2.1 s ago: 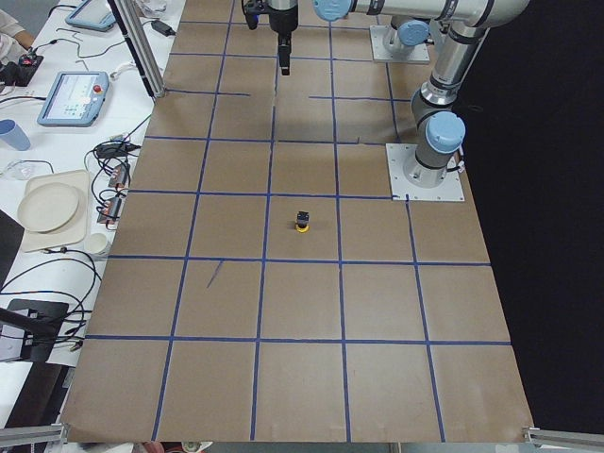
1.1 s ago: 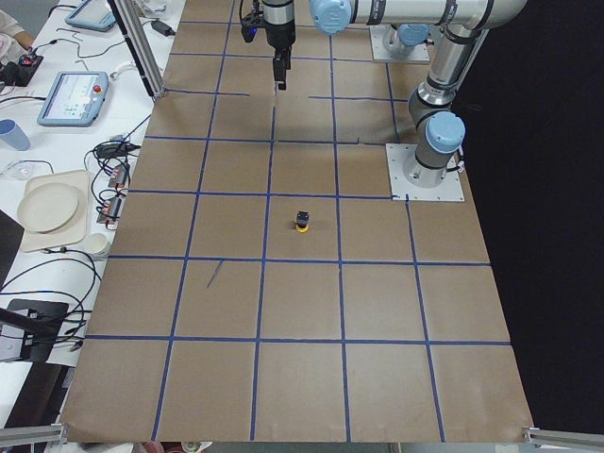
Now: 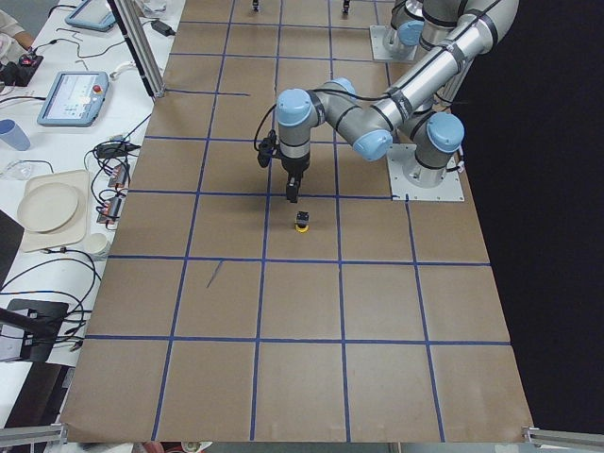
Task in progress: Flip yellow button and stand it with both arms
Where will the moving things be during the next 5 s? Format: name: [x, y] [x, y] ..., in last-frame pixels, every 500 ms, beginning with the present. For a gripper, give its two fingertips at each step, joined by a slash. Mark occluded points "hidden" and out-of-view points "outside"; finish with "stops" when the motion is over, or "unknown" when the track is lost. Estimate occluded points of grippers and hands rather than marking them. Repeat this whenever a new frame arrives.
yellow button with black body: [302, 222] [302, 222] [302, 222] [302, 222] [303, 205] [305, 187] [307, 169] hidden hidden hidden hidden
robot's left gripper: [295, 200]/[299, 177] [298, 226]/[304, 203] [300, 224]/[306, 201] [298, 228]/[304, 207] [301, 225]/[304, 212] [304, 219]/[306, 211] [306, 177]/[308, 169] [309, 103]/[308, 94] [306, 33]/[304, 22] outside outside

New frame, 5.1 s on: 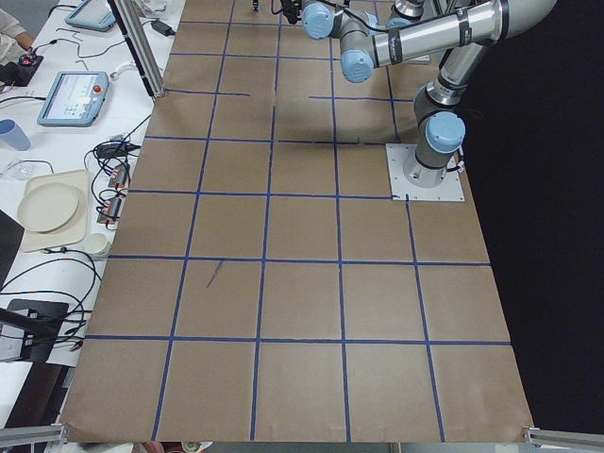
robot's left gripper: outside outside outside outside outside outside outside outside outside outside [301, 9]/outside

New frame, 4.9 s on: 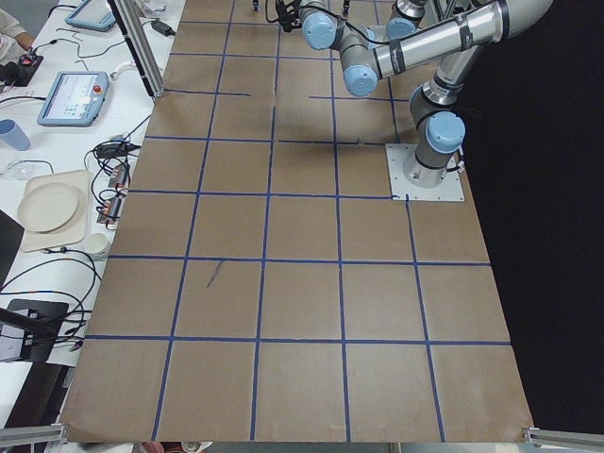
robot's left gripper: [307, 1]/outside [289, 41]/[277, 13] [278, 70]/[268, 44] [271, 72]/[266, 53] [283, 77]/[280, 58] [293, 89]/[289, 70] [285, 81]/[283, 62] stops
robot's right gripper: outside outside outside outside outside outside outside outside [293, 3]/outside stops

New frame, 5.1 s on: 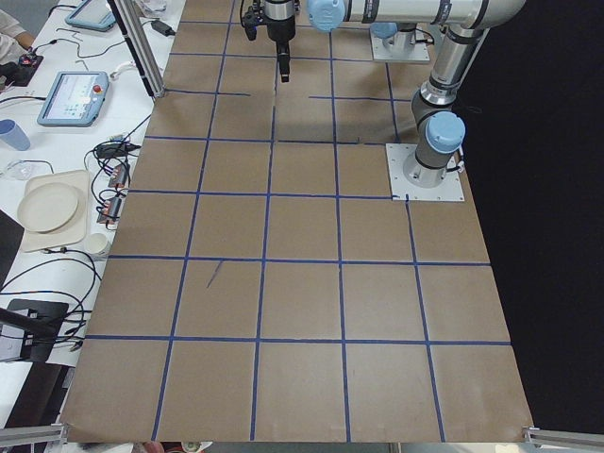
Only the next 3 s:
robot's right gripper: [294, 4]/outside [294, 4]/outside [295, 1]/outside outside outside outside outside

